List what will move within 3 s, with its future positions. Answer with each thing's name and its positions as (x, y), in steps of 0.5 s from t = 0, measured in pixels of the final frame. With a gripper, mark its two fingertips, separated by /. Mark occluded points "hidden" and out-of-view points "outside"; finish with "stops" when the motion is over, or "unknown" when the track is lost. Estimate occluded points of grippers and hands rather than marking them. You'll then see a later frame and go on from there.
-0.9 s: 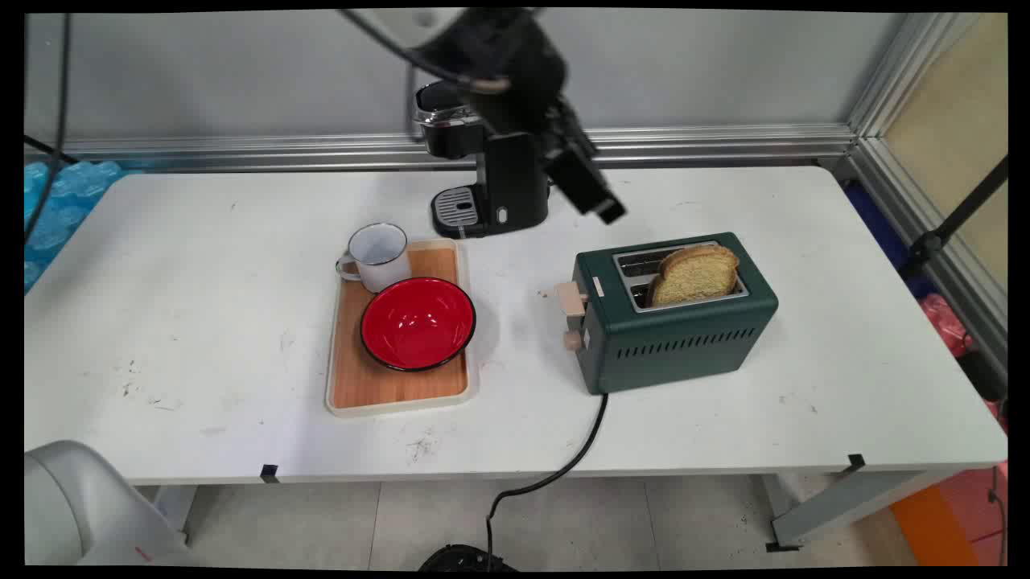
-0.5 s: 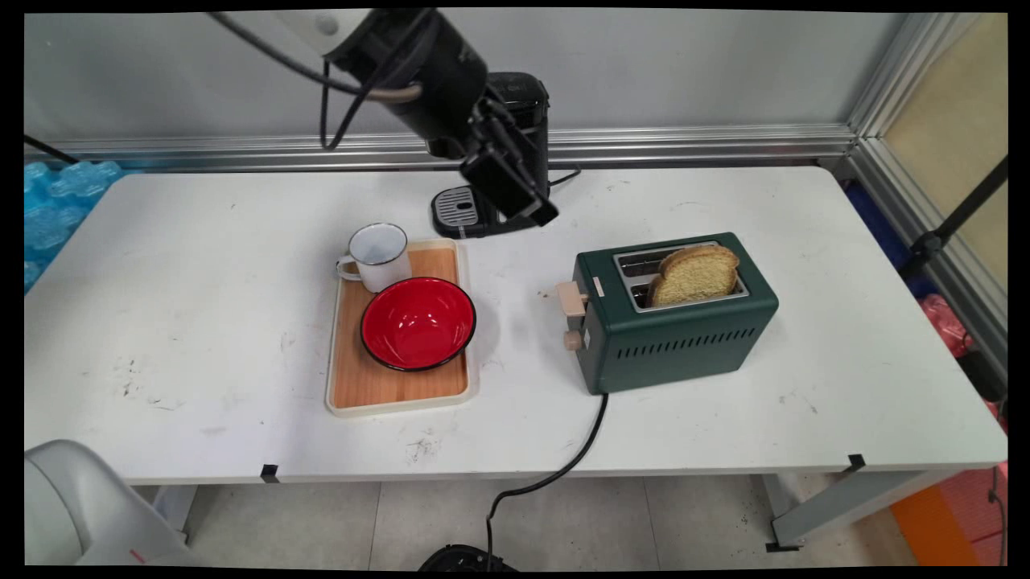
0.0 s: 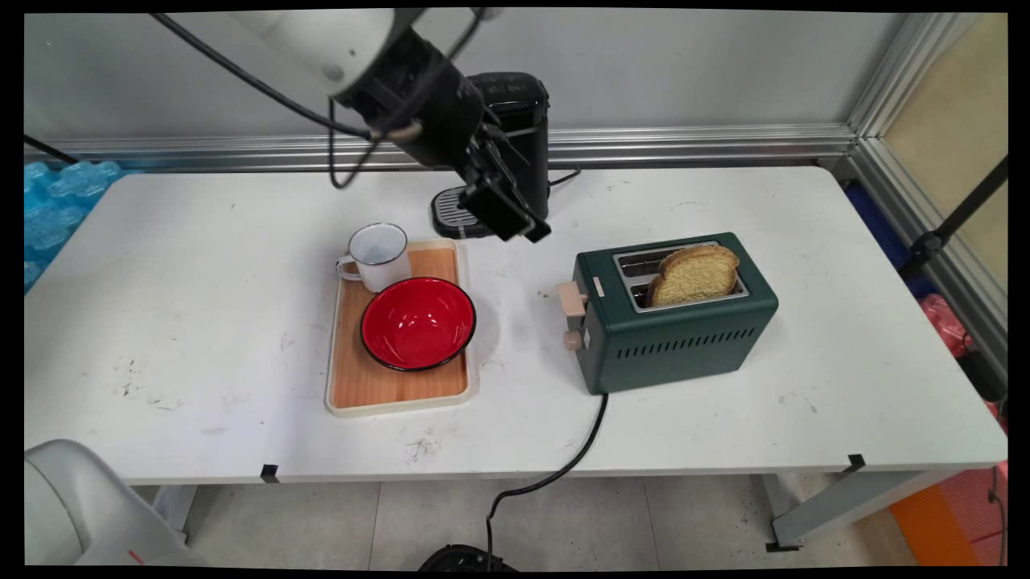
slice of bread: (695, 278) (695, 278) (695, 278) (695, 279) (694, 283) (690, 295) (690, 302)
beige toaster lever: (570, 299) (570, 299) (570, 299) (570, 301) (570, 307) (570, 319) (570, 326)
black robot gripper: (534, 240)/(547, 230) (565, 270)/(576, 262) (566, 279)/(577, 273) (567, 293)/(577, 287) (568, 307)/(578, 301) (568, 317)/(578, 311) (570, 325)/(579, 318)

